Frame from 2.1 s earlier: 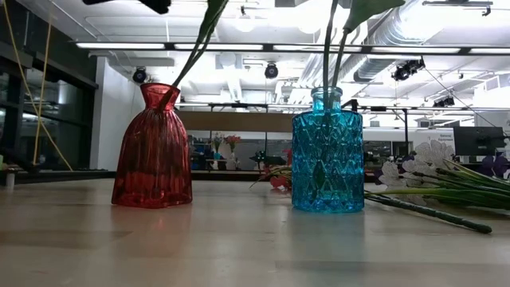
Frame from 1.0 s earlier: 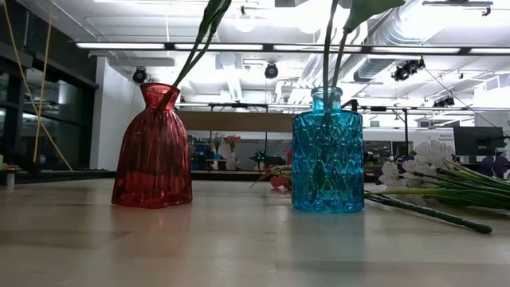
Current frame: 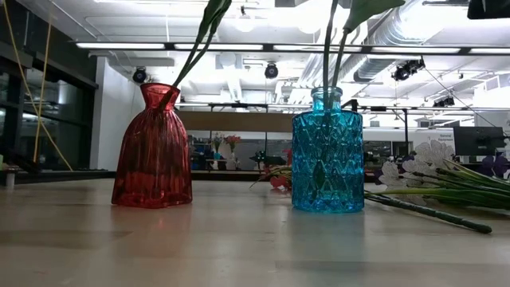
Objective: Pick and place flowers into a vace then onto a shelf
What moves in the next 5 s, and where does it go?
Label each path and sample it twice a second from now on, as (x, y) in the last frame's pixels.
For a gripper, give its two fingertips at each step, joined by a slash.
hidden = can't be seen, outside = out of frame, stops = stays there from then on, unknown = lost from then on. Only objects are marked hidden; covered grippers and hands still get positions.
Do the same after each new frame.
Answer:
purple flower bunch: (477, 171) (477, 171) (477, 171) (477, 171) (472, 171) (460, 171) (449, 169) (438, 152) (432, 141) (429, 135) (417, 75)
white flower bunch: (453, 180) (453, 180) (453, 180) (453, 180) (453, 181) (454, 182) (454, 181) (446, 173) (443, 172) (440, 171) (419, 173)
robot's left gripper: (118, 2)/outside (96, 24)/(100, 14) (66, 26)/(71, 17) (62, 27)/(67, 18) (62, 31)/(67, 23) (61, 31)/(66, 22) (60, 30)/(65, 22) (60, 30)/(65, 22) (61, 24)/(66, 15) stops
robot's right gripper: outside/(495, 8) outside outside outside (479, 166)/(493, 179) (471, 195)/(485, 199) (476, 192)/(480, 193) (442, 156)/(442, 156) (431, 135)/(432, 135) (446, 142)/(446, 142) (418, 67)/(418, 67)

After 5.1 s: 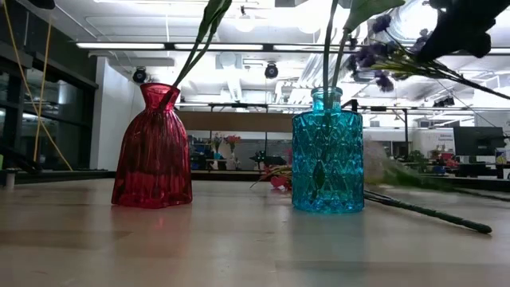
purple flower bunch: (414, 61) (414, 50) hidden hidden hidden hidden hidden (380, 17) (343, 28) (323, 44) (324, 52)
robot's left gripper: (61, 24)/(66, 14) (62, 21)/(67, 11) (62, 21)/(67, 11) (47, 21)/(52, 11) (43, 25)/(48, 16) outside outside outside outside outside outside
robot's right gripper: (418, 63)/(418, 63) (413, 50)/(413, 50) outside outside outside outside outside outside outside outside outside

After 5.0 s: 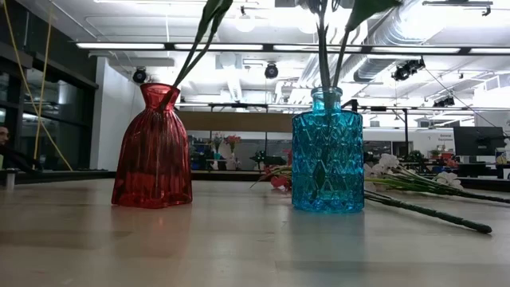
purple flower bunch: (324, 52) (326, 57) (326, 62) (326, 66) (323, 68) (318, 68) (301, 57) (294, 52) stops
robot's left gripper: outside outside outside outside outside outside outside outside outside (74, 8)/outside (198, 16)/(201, 8)

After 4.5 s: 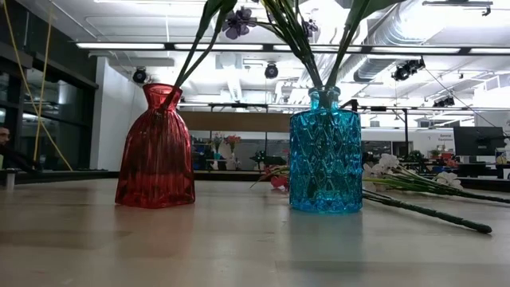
robot's left gripper: (74, 8)/outside (198, 16)/(201, 8) (219, 57)/(223, 50) (215, 94)/(219, 91) (187, 110)/(191, 109) (159, 118)/(162, 119) (136, 122)/(139, 123) (104, 94)/(107, 94) (134, 59)/(137, 56) (137, 57)/(140, 54) (136, 62)/(144, 55)

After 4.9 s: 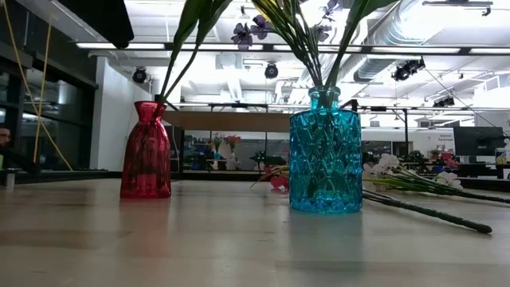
red glass vase: (147, 151) (147, 151) (147, 151) (147, 151) (149, 151) (151, 151) (143, 150) (105, 146) (68, 147) (32, 147) (31, 147)
robot's left gripper: (134, 60)/(141, 53) (145, 94)/(161, 85) (161, 106)/(179, 103) (158, 124)/(175, 126) (160, 125)/(173, 127) (161, 126)/(166, 127) (140, 126)/(144, 127) (119, 113)/(123, 114) (93, 108)/(96, 109) (60, 110)/(65, 111) (59, 110)/(65, 111)

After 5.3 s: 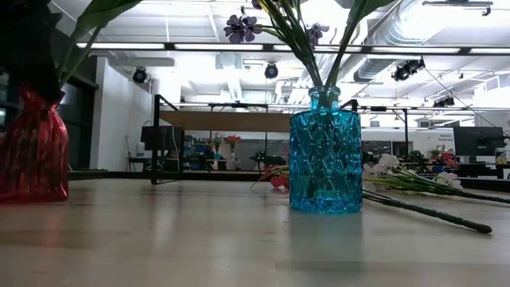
robot's left gripper: (63, 109)/(68, 110) (63, 109)/(68, 111) (63, 110)/(66, 112) (67, 110)/(71, 111) (60, 109)/(78, 112) (47, 111)/(65, 119) (48, 64)/(61, 60) outside outside outside outside

